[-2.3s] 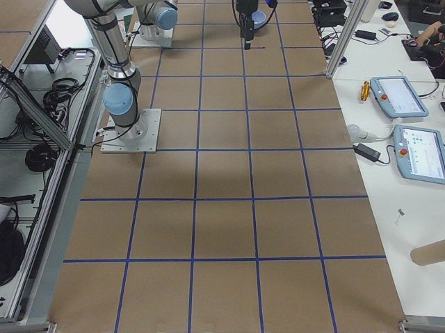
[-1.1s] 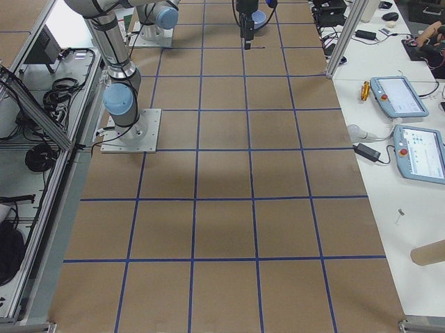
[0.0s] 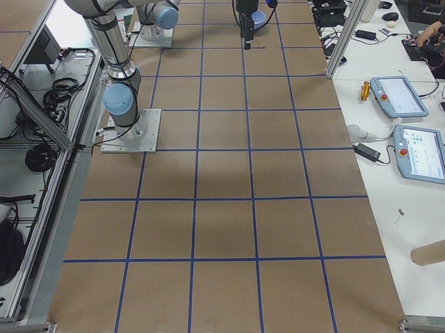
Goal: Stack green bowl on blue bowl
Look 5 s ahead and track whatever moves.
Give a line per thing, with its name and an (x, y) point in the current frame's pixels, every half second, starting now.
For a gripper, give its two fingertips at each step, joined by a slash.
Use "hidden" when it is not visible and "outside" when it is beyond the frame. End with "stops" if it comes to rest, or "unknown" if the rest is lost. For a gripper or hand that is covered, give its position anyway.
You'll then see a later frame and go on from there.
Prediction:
robot's left gripper: outside outside outside outside outside outside outside outside (239, 7)/(238, 7) (238, 12)/(237, 12) (241, 12)/(235, 12)

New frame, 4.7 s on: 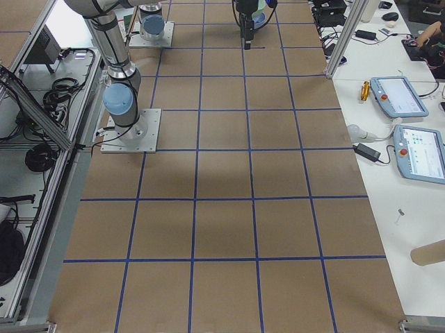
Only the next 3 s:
green bowl: (259, 5) (258, 11) (258, 17) stops
robot's left gripper: (238, 13)/(237, 13) (244, 10)/(234, 11) (248, 3)/(235, 6) outside outside outside outside

